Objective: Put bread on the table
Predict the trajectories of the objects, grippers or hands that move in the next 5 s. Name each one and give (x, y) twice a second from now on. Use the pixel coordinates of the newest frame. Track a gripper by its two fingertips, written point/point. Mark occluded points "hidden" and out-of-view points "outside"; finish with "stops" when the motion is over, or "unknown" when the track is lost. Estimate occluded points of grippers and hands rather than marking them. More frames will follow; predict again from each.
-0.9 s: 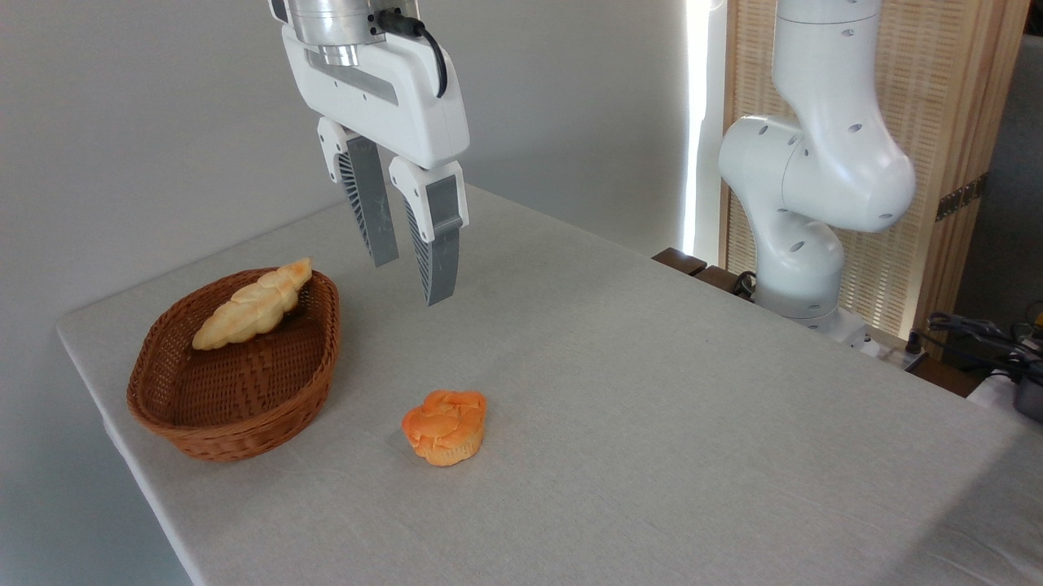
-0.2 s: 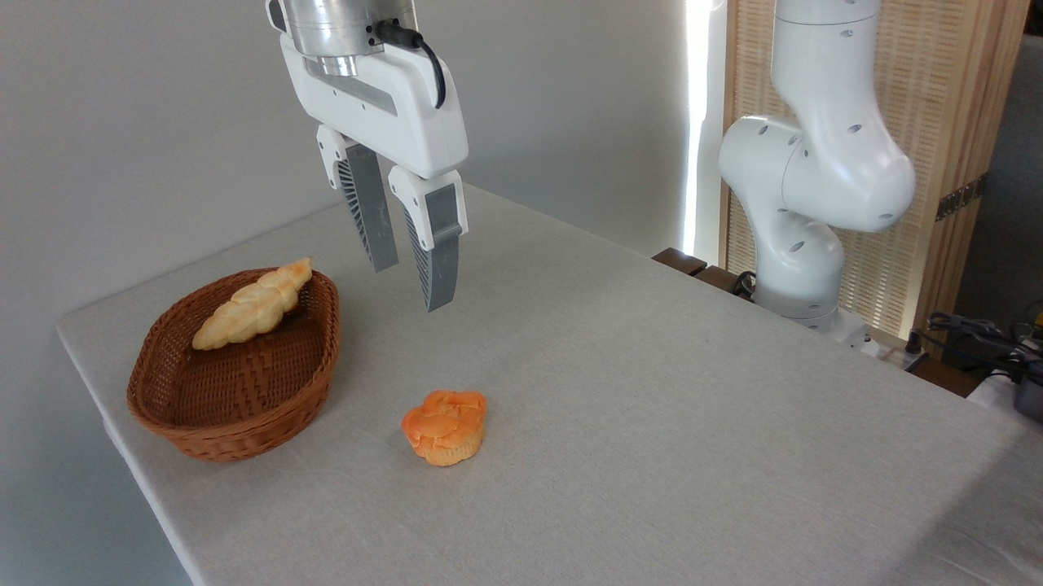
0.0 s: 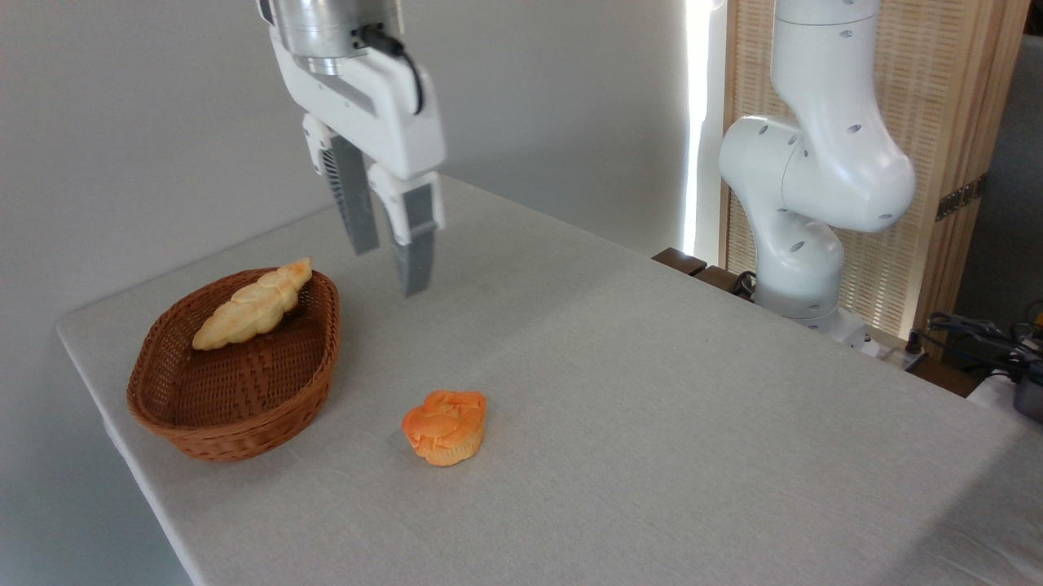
golden croissant bread: (253, 306) (253, 306) (253, 306) (253, 306) (253, 307) (251, 309) (251, 309) (250, 313) (250, 302) (349, 261) (442, 235)
robot gripper: (367, 251)/(416, 291) (244, 241)/(282, 288) (222, 272)/(271, 311) (222, 295)/(271, 329) (220, 295)/(269, 329) (230, 300)/(273, 334) (233, 301)/(274, 335) (239, 305)/(267, 330) (239, 296)/(265, 315) (341, 270)/(358, 284) (437, 256)/(447, 268)

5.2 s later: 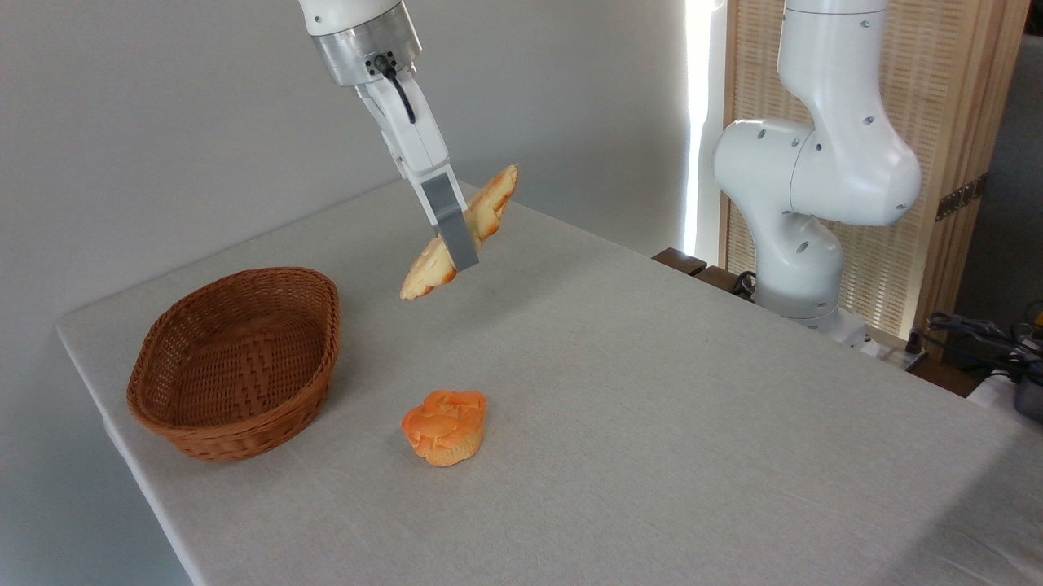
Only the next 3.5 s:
golden croissant bread: (461, 233) (564, 303) (567, 316) stops
robot gripper: (456, 256)/(466, 267) (447, 239)/(469, 272) (401, 216)/(435, 259) (357, 236)/(404, 273) (363, 243)/(413, 281) (369, 250)/(422, 287) (373, 256)/(430, 293) (378, 260)/(437, 296)

